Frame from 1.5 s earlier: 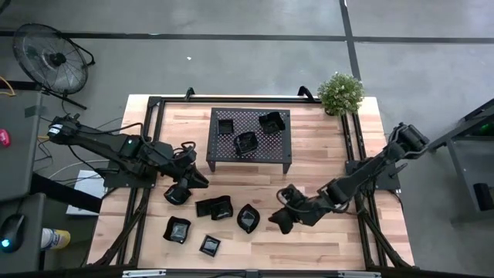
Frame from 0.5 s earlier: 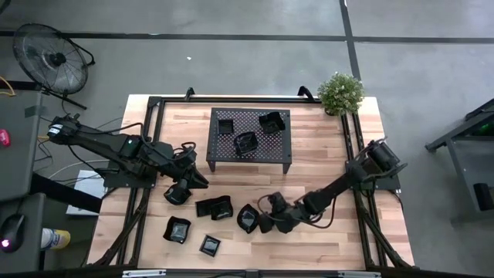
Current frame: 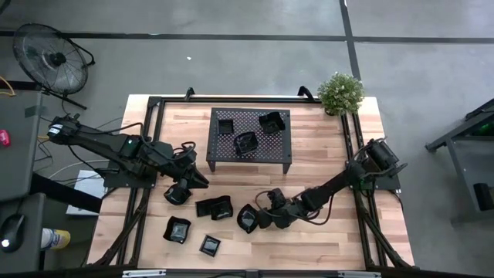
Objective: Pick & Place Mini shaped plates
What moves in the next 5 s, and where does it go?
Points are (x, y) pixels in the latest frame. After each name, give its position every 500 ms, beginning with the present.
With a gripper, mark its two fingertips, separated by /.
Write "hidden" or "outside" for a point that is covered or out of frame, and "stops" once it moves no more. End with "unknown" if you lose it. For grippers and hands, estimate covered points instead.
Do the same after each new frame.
black leaf-shaped mini plate: (248, 219) (248, 219) (248, 219) (248, 220) (249, 222) (247, 204) (245, 186) (244, 168) (243, 155) (244, 151) (243, 150)
robot's left gripper: (209, 183)/(208, 187) (209, 183)/(208, 186) (209, 183)/(208, 186) (209, 183)/(208, 186) (209, 183)/(208, 186) (209, 183)/(208, 186) (211, 175)/(211, 179) (220, 161)/(220, 164) (226, 152)/(229, 161) (230, 149)/(235, 159) (230, 145)/(236, 155)
robot's right gripper: (257, 217)/(261, 215) (254, 218)/(259, 216) (255, 218)/(258, 216) (256, 218)/(258, 217) (257, 218)/(257, 218) (254, 215)/(254, 215) (252, 185)/(252, 185) (253, 163)/(253, 162) (254, 148)/(254, 148) (255, 143)/(255, 143) (252, 143)/(252, 143)

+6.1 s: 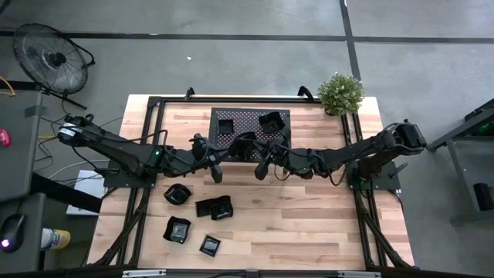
black leaf-shaped mini plate: (241, 149) (240, 151) (242, 154) (240, 151) (238, 146) (236, 142) (240, 142) (241, 140) stops
robot's left gripper: (232, 149)/(232, 150) (233, 151)/(233, 151) (233, 150)/(233, 151) (232, 146)/(232, 146) (228, 139)/(228, 139) (229, 136)/(229, 136) (234, 137)/(234, 137) (235, 134)/(235, 134) stops
robot's right gripper: (250, 142)/(250, 142) (243, 154)/(246, 147) (246, 149)/(251, 138) (270, 139)/(274, 130) (285, 153)/(288, 145) (290, 159)/(293, 152) (290, 167)/(294, 161) stops

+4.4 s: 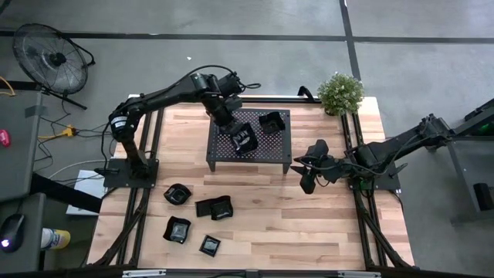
robot's left gripper: (235, 133)/(235, 133) (237, 134)/(237, 134) (237, 134)/(237, 134) (237, 135)/(237, 135) (236, 133)/(238, 135) (234, 128)/(236, 130) (228, 134)/(230, 136) (213, 142)/(214, 145) (204, 162)/(205, 166) (204, 190)/(205, 192) (200, 198)/(202, 201)

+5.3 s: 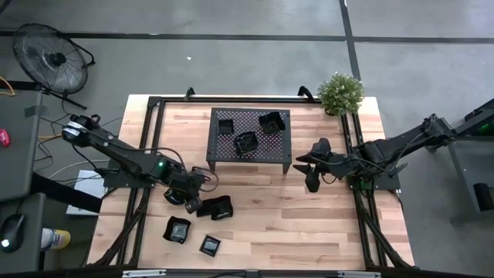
black square mini plate: (205, 208) (205, 208) (205, 208) (205, 208) (205, 208) (202, 208) (198, 203) (205, 183) (214, 160) (224, 137) (222, 121)
robot's left gripper: (199, 198)/(200, 201) (201, 201)/(201, 204) (200, 201)/(200, 204) (200, 202)/(200, 204) (200, 203)/(200, 203) (199, 203)/(199, 203) (193, 197)/(193, 197) (194, 194)/(194, 194) (207, 166)/(207, 166) (214, 137)/(214, 137) (213, 119)/(213, 119)

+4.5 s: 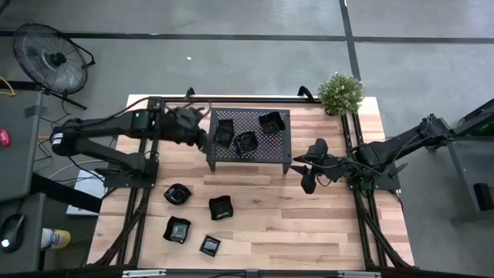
black square mini plate: (224, 137) (222, 121) (225, 115) (225, 120) (224, 122) stops
robot's left gripper: (214, 137)/(214, 137) (213, 119)/(213, 119) (218, 117)/(218, 117) (221, 122)/(221, 122) (216, 123)/(216, 123) (216, 124)/(216, 124) (217, 126)/(217, 126) stops

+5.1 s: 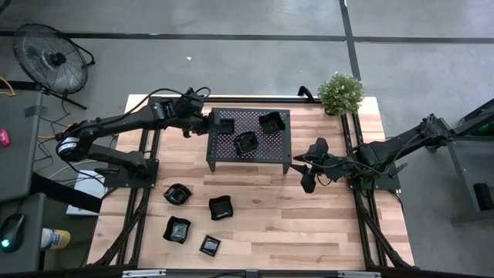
robot's left gripper: (217, 129)/(220, 128) (215, 127)/(219, 126) (204, 128)/(207, 127) (197, 149)/(199, 150) (188, 167)/(190, 170) (185, 179)/(187, 182) (184, 180)/(187, 182) (183, 175)/(187, 175) (191, 183)/(194, 186) (182, 186)/(185, 188) (194, 189)/(197, 191)

